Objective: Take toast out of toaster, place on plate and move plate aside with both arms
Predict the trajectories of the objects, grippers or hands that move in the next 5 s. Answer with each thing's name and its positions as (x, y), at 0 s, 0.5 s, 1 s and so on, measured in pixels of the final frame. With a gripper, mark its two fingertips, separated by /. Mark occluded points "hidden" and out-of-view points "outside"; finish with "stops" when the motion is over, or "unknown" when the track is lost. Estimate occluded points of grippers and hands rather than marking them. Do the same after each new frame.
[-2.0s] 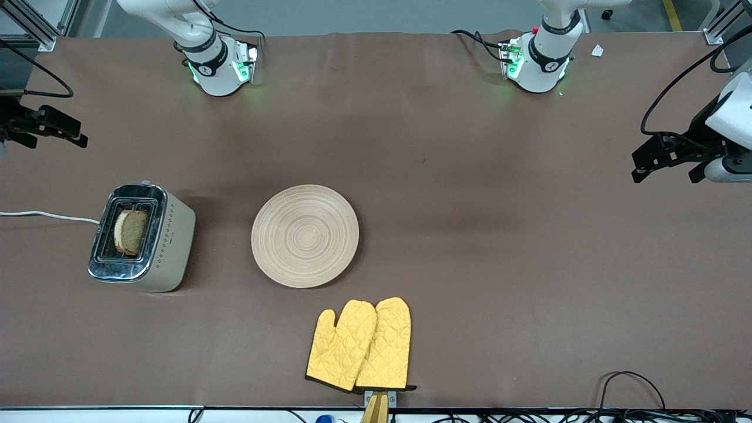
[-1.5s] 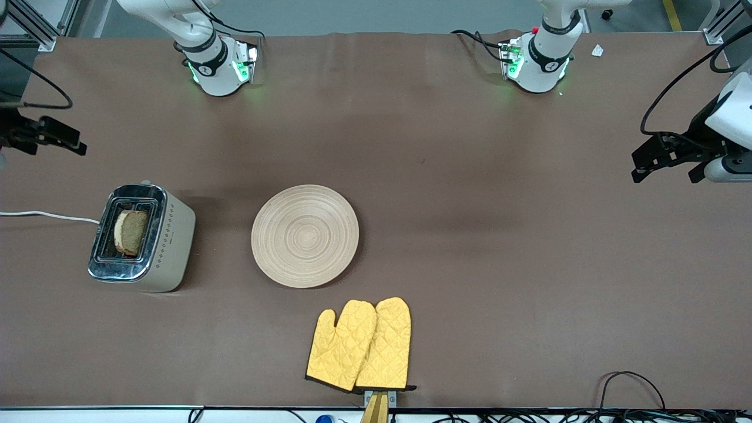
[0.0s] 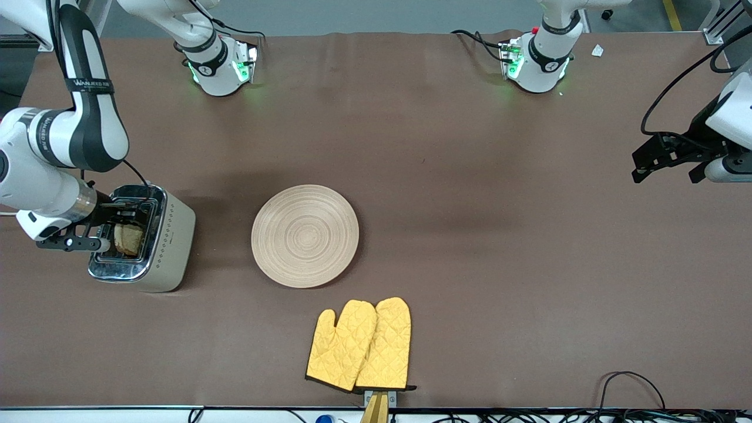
slice of toast: (132, 234) (129, 231) (127, 216) (162, 210) (219, 213) (281, 218) (300, 226) (295, 232) (289, 233) (285, 233) (283, 233)
robot's left gripper: (636, 179)/(689, 178) (636, 179)/(689, 178) (636, 179)/(689, 178) (636, 179)/(689, 179) (636, 179)/(689, 179) (636, 179)/(689, 179) (636, 179)/(689, 179) (636, 179)/(688, 179) (626, 176)/(678, 176) (599, 173)/(648, 175) (555, 180)/(599, 183)
robot's right gripper: (116, 224)/(143, 225) (126, 226)/(130, 226) (108, 205)/(113, 205) (141, 190)/(144, 189) (205, 213)/(208, 213) (273, 210)/(275, 209) (293, 218)/(295, 218) (282, 223)/(284, 223) (270, 224)/(272, 223) (259, 225)/(272, 224) (210, 234)/(239, 227)

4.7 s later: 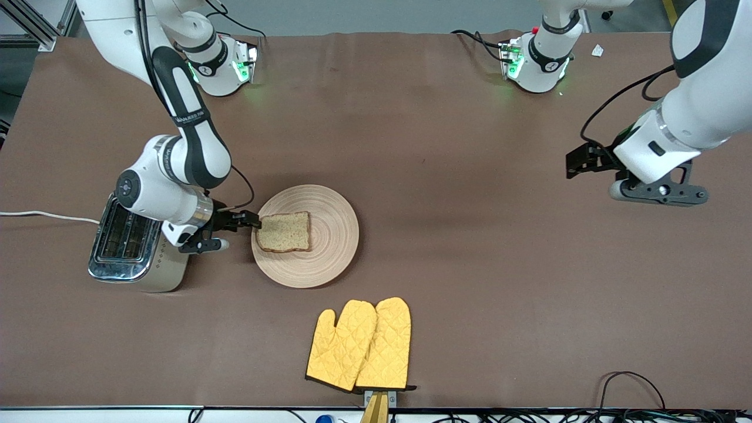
slice of toast: (283, 233) (283, 233) (283, 233) (283, 233) (283, 233) (283, 233) (283, 233) (281, 234) (301, 237) (342, 240) (440, 230)
round wooden plate: (305, 236) (305, 236) (305, 236) (305, 236) (305, 236) (305, 236) (305, 236) (301, 238) (321, 242) (364, 245) (464, 239)
robot's left gripper: (571, 174)/(616, 178) (544, 183)/(586, 184) (512, 199)/(551, 199) (455, 229)/(487, 229) (380, 243)/(407, 242) (341, 238)/(367, 239) (335, 235)/(358, 236) (339, 237)/(344, 238) (349, 248)/(353, 249) (408, 255)/(410, 256) (507, 253)/(509, 255)
robot's right gripper: (239, 228)/(260, 225) (189, 233)/(222, 224) (149, 210)/(185, 204) (80, 173)/(123, 172) (32, 147)/(78, 146) (24, 141)/(72, 140) (25, 141)/(74, 139) (18, 139)/(67, 139) (28, 141)/(77, 139) stops

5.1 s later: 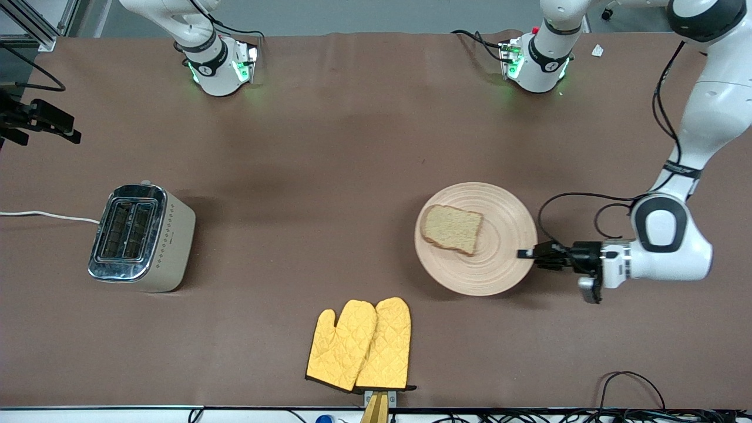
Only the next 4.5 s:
slice of toast: (452, 229) (497, 233) stops
round wooden plate: (476, 239) (522, 240) stops
robot's left gripper: (517, 252)/(518, 254) (566, 248)/(567, 250) (570, 248)/(571, 250) (602, 251)/(609, 260) (628, 256)/(650, 271) (605, 233)/(642, 247) (626, 198)/(675, 213) (635, 187)/(691, 196) (641, 169)/(693, 174) (640, 163)/(693, 166)

